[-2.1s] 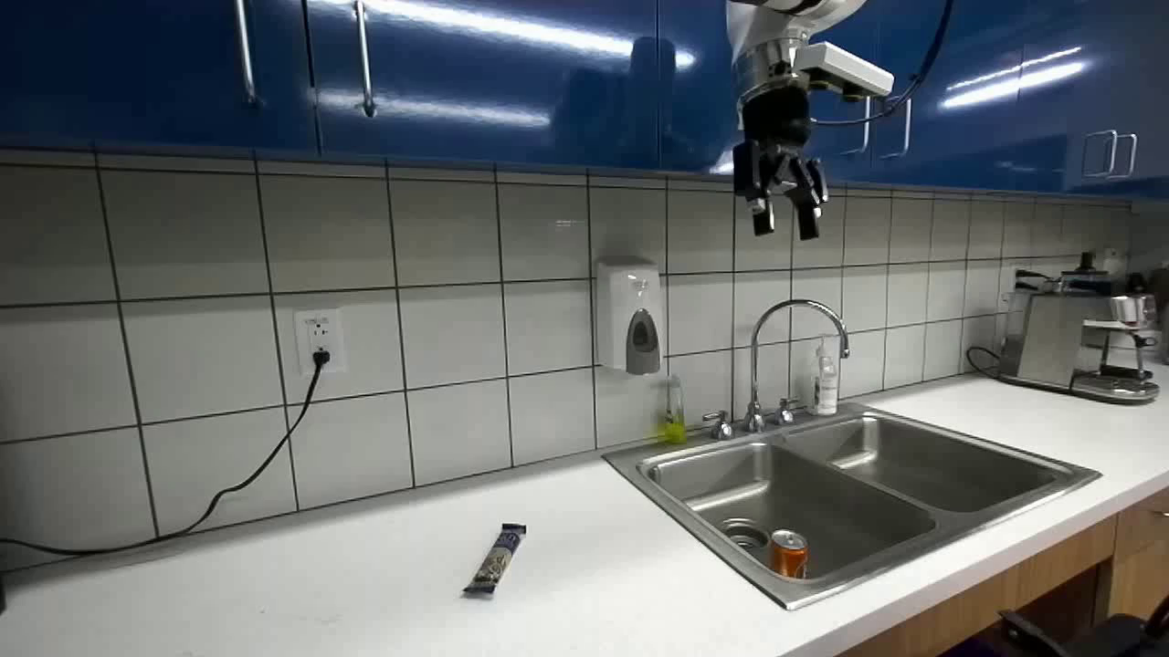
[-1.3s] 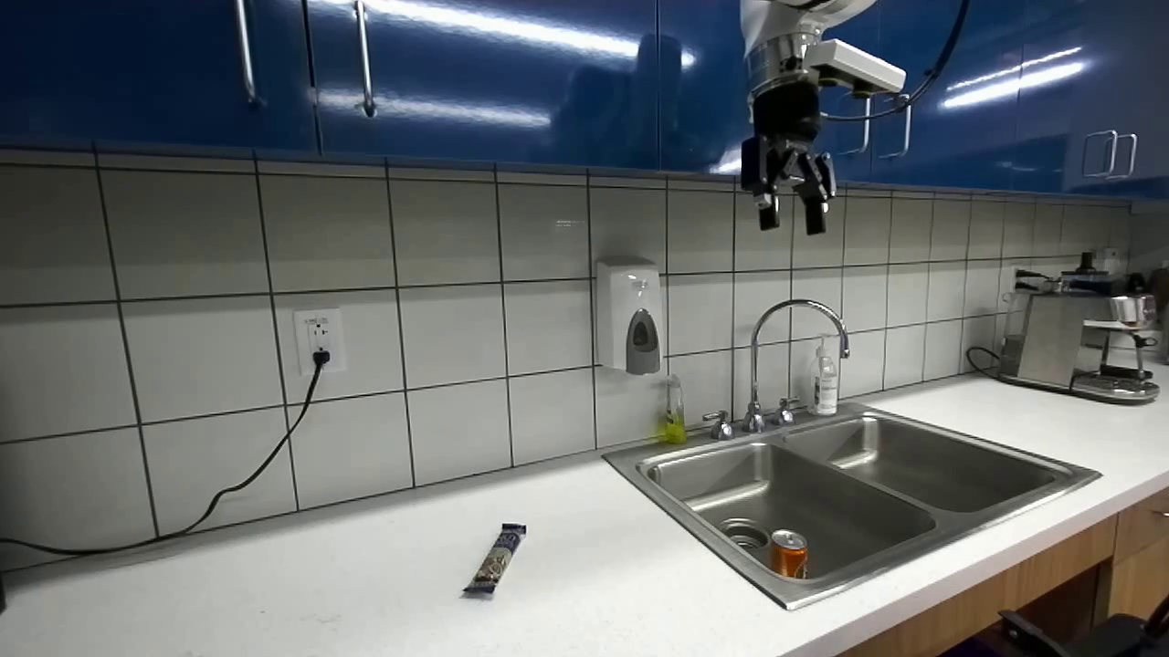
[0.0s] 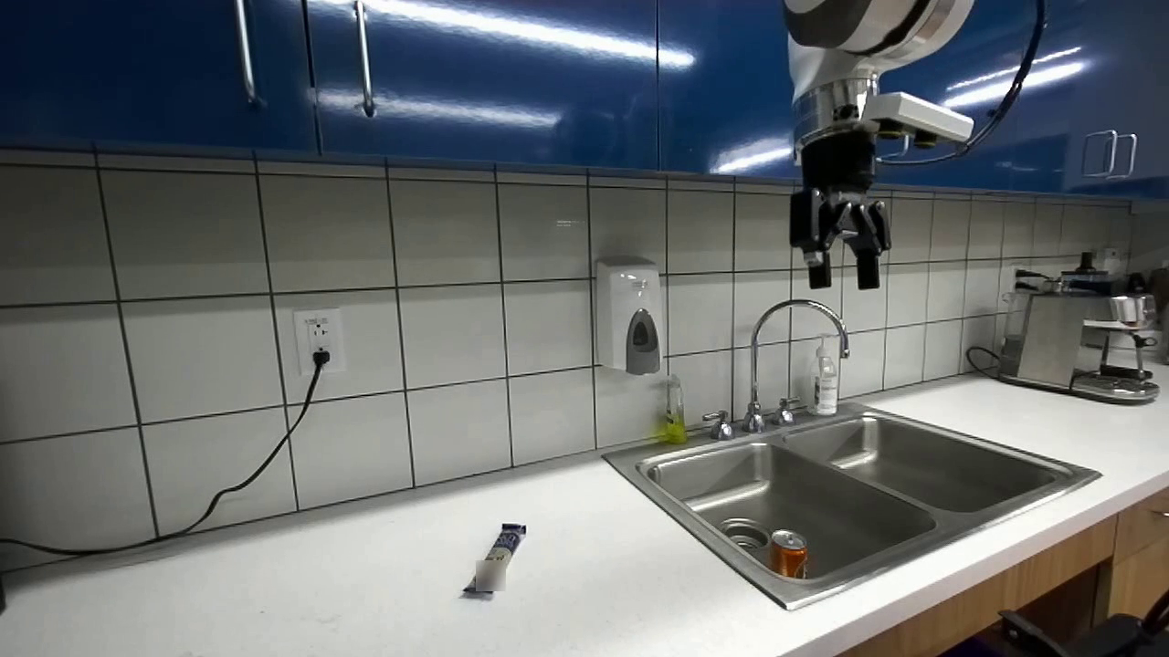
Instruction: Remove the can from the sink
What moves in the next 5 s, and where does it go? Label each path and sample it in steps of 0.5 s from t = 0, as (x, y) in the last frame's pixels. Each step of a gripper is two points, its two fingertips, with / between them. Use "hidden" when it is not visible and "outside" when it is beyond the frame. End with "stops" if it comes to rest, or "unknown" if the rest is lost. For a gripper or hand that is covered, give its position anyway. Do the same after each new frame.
gripper: (865, 289)/(825, 288) (844, 339)/(802, 343) (839, 381)/(796, 387) (828, 426)/(786, 435) (825, 460)/(784, 472) (817, 485)/(776, 498) (815, 509)/(775, 523) (815, 526)/(775, 541) (816, 538)/(775, 553) (816, 548)/(775, 564) (811, 552)/(771, 568)

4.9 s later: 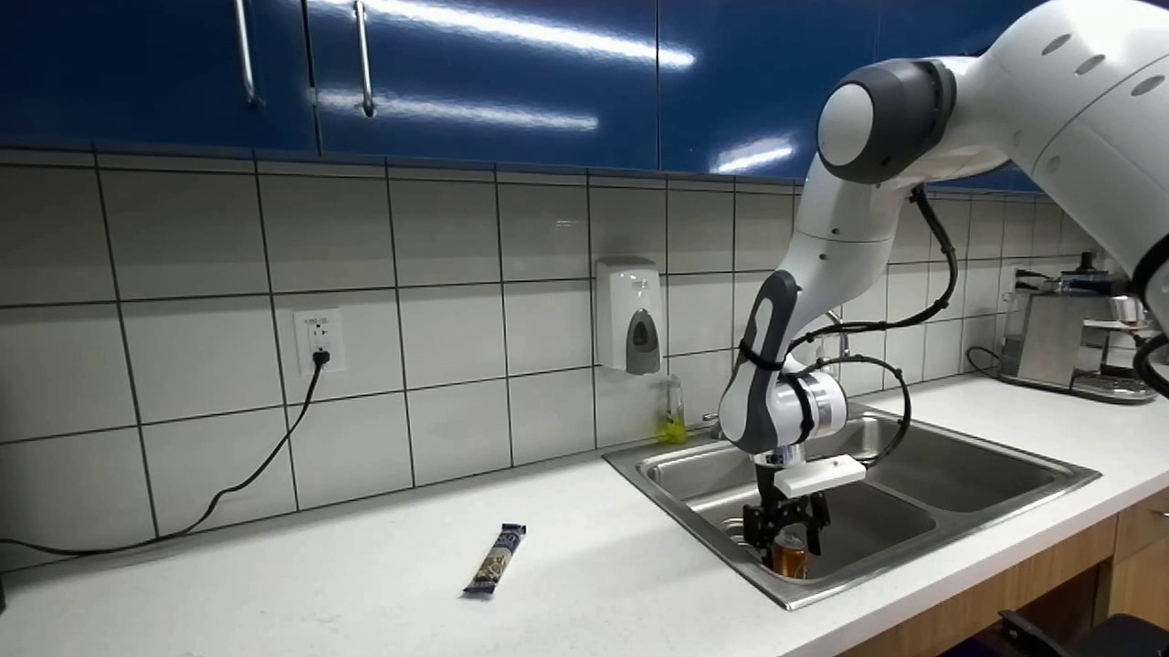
orange soda can: (787, 560) (787, 560) (787, 560) (786, 558) (778, 542) (766, 505) (750, 479) (730, 471) (706, 489) (681, 508) (662, 528)
gripper: (812, 552)/(772, 567) (806, 550)/(766, 566) (803, 553)/(768, 566) (801, 556)/(774, 566) (789, 534)/(762, 544) (780, 493)/(754, 502) (764, 466)/(739, 474) (743, 458)/(721, 468) (710, 472)/(690, 483) (681, 489)/(662, 501) (673, 511)/(654, 525)

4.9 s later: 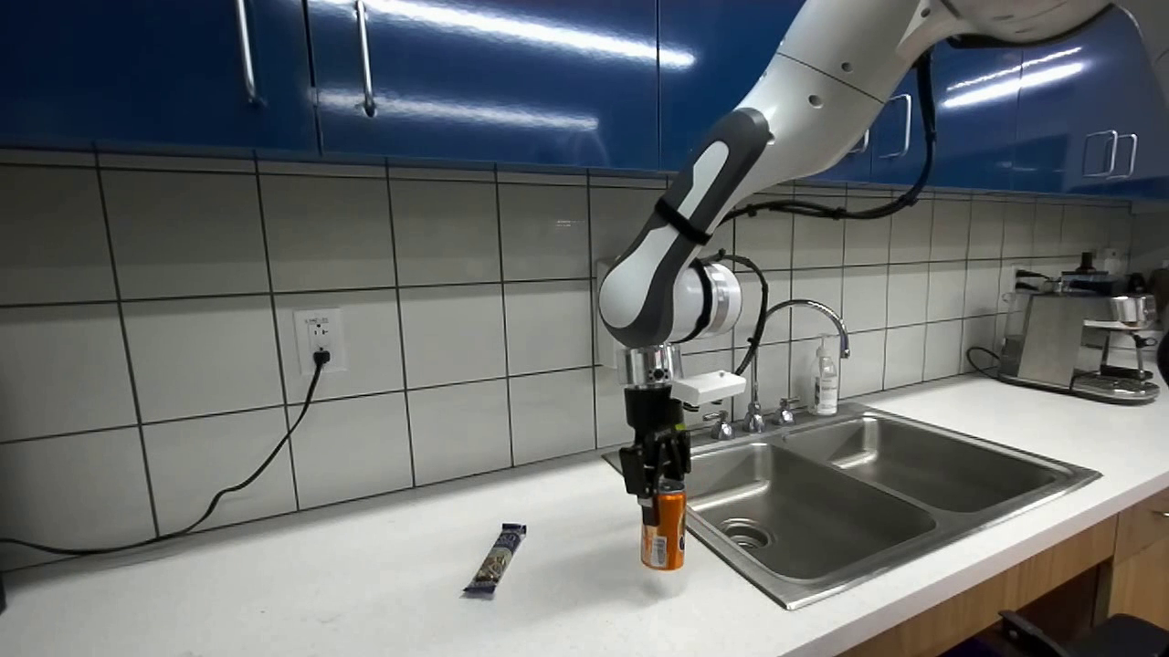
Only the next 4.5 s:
orange soda can: (663, 526) (657, 544) (654, 562) stops
gripper: (673, 508)/(654, 522) (667, 525)/(648, 540) (665, 541)/(645, 558) (666, 539)/(642, 559) (663, 521)/(631, 545) (658, 495)/(623, 517) (672, 471)/(634, 490) (710, 458)/(670, 476) (763, 448)/(721, 466) (794, 429)/(750, 446)

